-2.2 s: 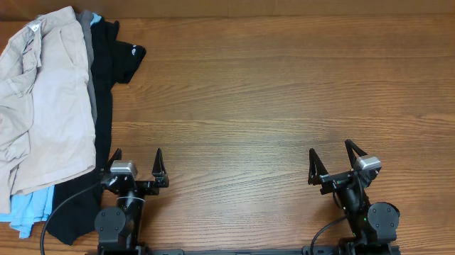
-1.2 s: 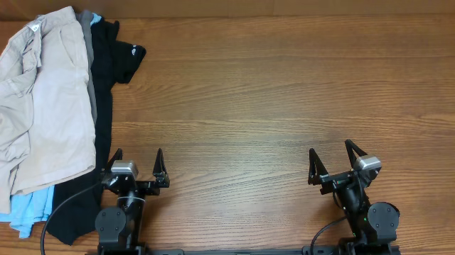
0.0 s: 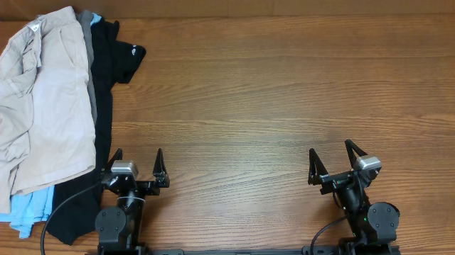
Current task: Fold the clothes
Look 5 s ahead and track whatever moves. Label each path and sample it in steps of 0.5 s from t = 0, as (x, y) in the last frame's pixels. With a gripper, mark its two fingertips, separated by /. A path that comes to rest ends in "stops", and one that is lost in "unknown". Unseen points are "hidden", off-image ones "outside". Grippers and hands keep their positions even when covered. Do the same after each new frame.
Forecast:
robot's left gripper: (123, 150)/(160, 150) (123, 150)/(160, 150) (123, 150)/(160, 150) (123, 150)/(160, 150) (123, 150)/(160, 150) (123, 150)/(160, 150) (117, 152)/(154, 149) (117, 151)/(155, 149) (121, 139)/(162, 145) (116, 96)/(159, 101) (130, 68)/(166, 70)
robot's right gripper: (312, 149)/(346, 141) (312, 149)/(346, 141) (312, 149)/(346, 141) (312, 149)/(346, 141) (312, 149)/(346, 141) (312, 149)/(346, 141) (312, 149)/(346, 141) (313, 149)/(347, 141) (318, 143)/(356, 133) (306, 89)/(342, 74) (284, 52)/(312, 47)

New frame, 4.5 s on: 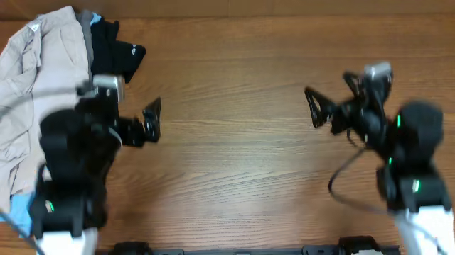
beige shorts: (47, 106) (47, 106) (47, 106) (47, 106) (47, 106) (106, 110) (182, 115) (264, 121) stops
robot's left gripper: (116, 96)/(159, 101) (130, 68)/(166, 70) (62, 93)/(96, 84) (71, 103)/(89, 97) (78, 84)/(78, 84) (117, 76)/(117, 76) (284, 82)/(284, 82) (298, 81)/(324, 95) (226, 46)/(250, 62) (249, 86)/(262, 99) (268, 89)/(268, 89)
robot's right gripper: (306, 89)/(342, 74) (284, 52)/(312, 47) (282, 69)/(308, 67) (286, 73)/(306, 72) (286, 73)/(306, 72) (293, 69)/(309, 69) (345, 59)/(359, 64) (365, 62)/(381, 71) (361, 72)/(379, 83) stops

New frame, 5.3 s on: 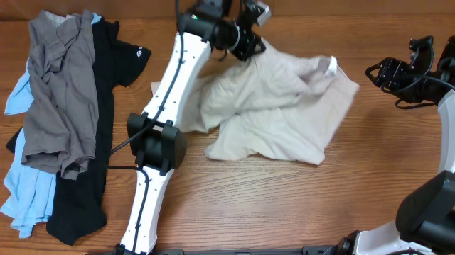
beige shorts: (262, 107) (240, 83) (240, 83) (236, 94) (232, 105) (229, 110) (229, 125) (242, 145) (256, 165) stops
robot's left gripper: (262, 46)/(263, 46) (261, 32)/(261, 32) (254, 23)/(255, 23) outside (228, 41)/(228, 41) (249, 63)/(249, 63) (296, 97)/(297, 97) (298, 99)/(299, 99) (289, 93)/(289, 94) (260, 86)/(260, 86) (244, 80)/(244, 81)
robot's right gripper: (366, 71)/(385, 81) (334, 69)/(351, 75) (285, 85)/(302, 88) (293, 105)/(309, 110) (293, 116)/(310, 123) (289, 60)/(309, 64) (283, 64)/(302, 67) (303, 54)/(319, 61) (301, 59)/(315, 65) (319, 81)/(334, 88) (290, 97)/(312, 98)

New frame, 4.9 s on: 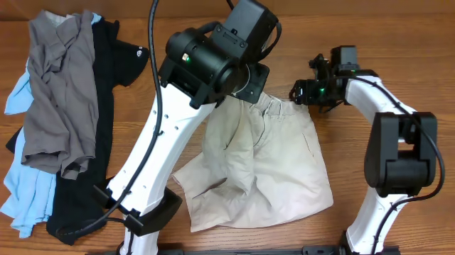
beige shorts: (259, 165) (257, 163) (259, 128) (261, 116) (266, 132) (272, 139) (268, 130) (264, 130) stops
robot's left gripper: (245, 81)/(246, 82) (235, 76)/(236, 76) (208, 44)/(209, 44) (160, 32)/(160, 32) (132, 84)/(133, 84) (172, 46)/(173, 46) (187, 38)/(198, 39) (166, 26)/(201, 28) (181, 46)/(221, 50) (208, 64)/(248, 73) (190, 57)/(239, 69)
robot's right gripper: (290, 96)/(312, 97) (293, 111)/(308, 114) (323, 80)/(324, 81) (381, 63)/(382, 64) (412, 109)/(413, 109) (379, 64)/(380, 64) (332, 41)/(335, 42) (323, 29)/(352, 37) (327, 36)/(358, 47) (333, 49)/(367, 61) (349, 56)/(389, 69)

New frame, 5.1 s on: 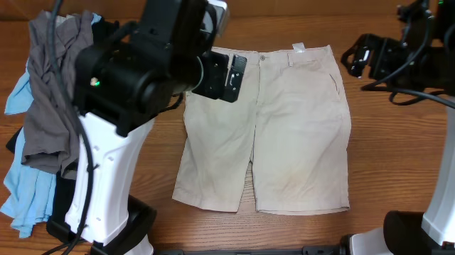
beige shorts: (264, 130) (264, 130) (264, 130) (264, 130) (264, 130) (264, 130) (264, 130) (280, 129) (284, 129) (283, 130) (269, 134)
robot's left gripper: (194, 61)/(241, 74) (198, 84)/(242, 92) (228, 103)/(272, 115) (215, 93)/(259, 106) (187, 62)/(229, 72) (170, 71)/(206, 77) (171, 63)/(206, 72) (178, 67)/(211, 75) (201, 53)/(229, 60) (211, 70)/(212, 70) (185, 88)/(185, 88)
robot's right gripper: (341, 60)/(381, 73) (326, 69)/(365, 83) (315, 94)/(351, 106) (311, 99)/(346, 111) (306, 107)/(339, 118) (293, 134)/(324, 146) (298, 142)/(326, 157) (341, 117)/(361, 141) (349, 100)/(374, 122) (326, 100)/(356, 118) (302, 124)/(332, 137)

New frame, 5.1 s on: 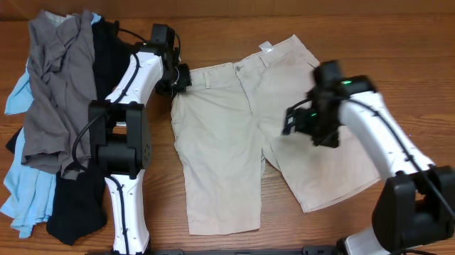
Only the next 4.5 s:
beige shorts: (266, 135) (278, 128) (290, 121) (301, 115) (301, 115) (301, 115) (291, 115) (271, 114) stops
robot's left gripper: (184, 89)/(184, 89) (164, 87)/(188, 85) (145, 75)/(180, 74) (148, 67)/(183, 71) (180, 91)/(206, 102) (206, 99)/(212, 102) (188, 103)/(188, 103) (169, 96)/(169, 96) (171, 95)/(172, 95) (169, 102)/(169, 102)
robot's right gripper: (285, 132)/(317, 142) (256, 149)/(288, 152) (264, 142)/(293, 146) (315, 104)/(344, 113) (321, 86)/(354, 99) (304, 123)/(340, 135) (291, 157)/(326, 170) (264, 202)/(297, 207) (252, 213)/(274, 218) (271, 217)/(271, 217)

